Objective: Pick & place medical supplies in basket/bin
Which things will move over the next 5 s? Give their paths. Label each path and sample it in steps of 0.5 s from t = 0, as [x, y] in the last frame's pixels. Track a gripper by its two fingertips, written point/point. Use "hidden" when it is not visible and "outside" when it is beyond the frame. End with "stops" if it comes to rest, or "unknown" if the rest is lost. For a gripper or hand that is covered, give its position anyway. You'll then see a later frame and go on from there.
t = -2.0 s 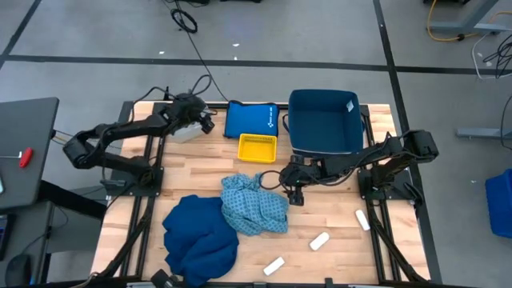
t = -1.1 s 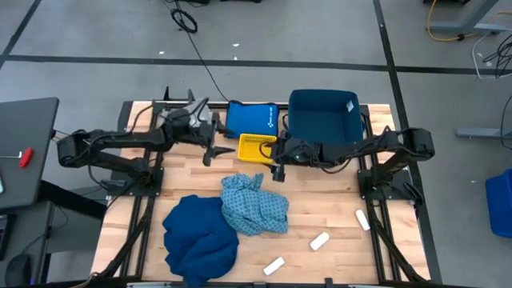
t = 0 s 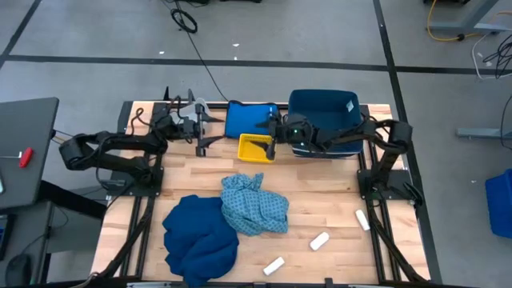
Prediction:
robot's right gripper: [251, 142]/[254, 126] [251, 137]/[254, 121] [251, 142]/[253, 127] [256, 160]/[257, 144] [279, 192]/[279, 175] [300, 215]/[299, 198] [314, 231]/[313, 212] [321, 247]/[320, 229] [319, 245]/[317, 230] [311, 230]/[311, 229] [296, 209]/[296, 208]

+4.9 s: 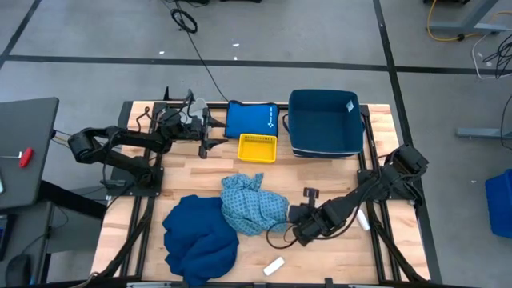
white bandage roll: hidden [256, 186] [256, 167] [255, 142] [257, 145] [258, 148] [258, 151] [257, 153] stops
robot's right gripper: [297, 212]/[297, 211] [276, 187]/[276, 187] [251, 167]/[251, 167] [257, 141]/[258, 141] [259, 147]/[259, 146] [260, 150]/[260, 150] [260, 154]/[262, 148] [259, 158]/[262, 146] [259, 182]/[258, 169] [270, 216]/[266, 202] [275, 249]/[271, 233]

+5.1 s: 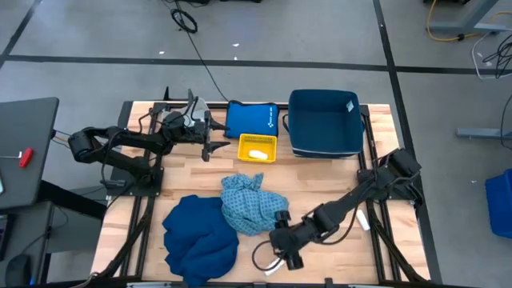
white bandage roll: [274, 266] [274, 266] [274, 266] [273, 266] [270, 261] [251, 252] [241, 226] [242, 172] [252, 147] [256, 147] [257, 146]
robot's right gripper: [274, 254]/[271, 238] [278, 270]/[275, 254] [277, 274]/[273, 258] [278, 267]/[276, 258] [276, 262]/[276, 260] [251, 253]/[251, 251] [244, 227]/[243, 225] [245, 171]/[246, 169] [257, 148]/[257, 146] [262, 151]/[263, 150] [262, 153]/[264, 147]

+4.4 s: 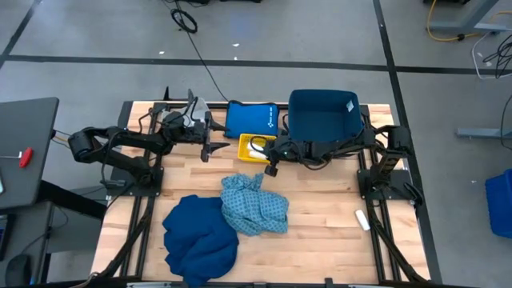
robot's right gripper: [260, 150]/[261, 149] [262, 152]/[264, 148] [257, 158]/[259, 148] [260, 175]/[261, 163] [303, 200]/[308, 189] [335, 219]/[342, 209] [356, 232]/[364, 223] [360, 233]/[368, 223] [364, 230]/[371, 221] [362, 231]/[363, 229] [334, 221]/[335, 220]

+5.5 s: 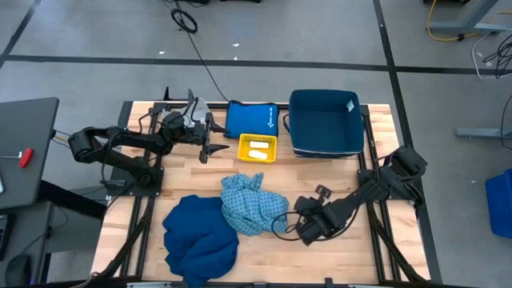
white bandage roll: hidden [267, 200] [258, 198] [252, 173] [255, 142] [254, 141] [250, 146] [251, 147] [250, 152] stops
robot's right gripper: [304, 205]/[304, 204] [279, 195]/[280, 194] [250, 208]/[249, 206] [248, 177]/[248, 176] [251, 147]/[251, 146] [253, 145]/[253, 144] [249, 150]/[250, 149] [251, 151]/[253, 144] [250, 152]/[252, 141] [257, 173]/[257, 161] [264, 207]/[262, 189]

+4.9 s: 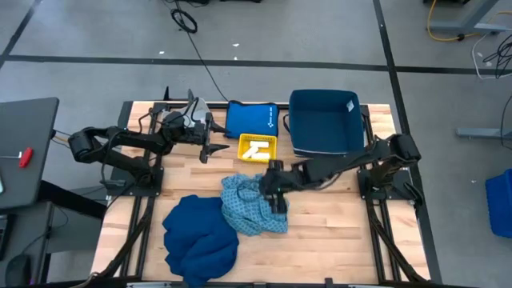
light blue patterned gown: [253, 206] [251, 204] [249, 203] [248, 203] [247, 200] [250, 193] [249, 192] [248, 191] [247, 191] [248, 197] [249, 202]
robot's left gripper: [231, 133]/[230, 146] [231, 135]/[229, 148] [232, 136]/[229, 149] [232, 137]/[229, 150] [232, 137]/[229, 150] [232, 140]/[230, 153] stops
robot's right gripper: [264, 199]/[263, 182] [261, 224]/[261, 206] [261, 218]/[260, 201] [261, 213]/[262, 208] [259, 211]/[260, 210] [262, 193]/[263, 192] [259, 198]/[260, 193] [255, 200]/[257, 180] [257, 205]/[257, 188] [253, 215]/[254, 208] [257, 210]/[258, 209]

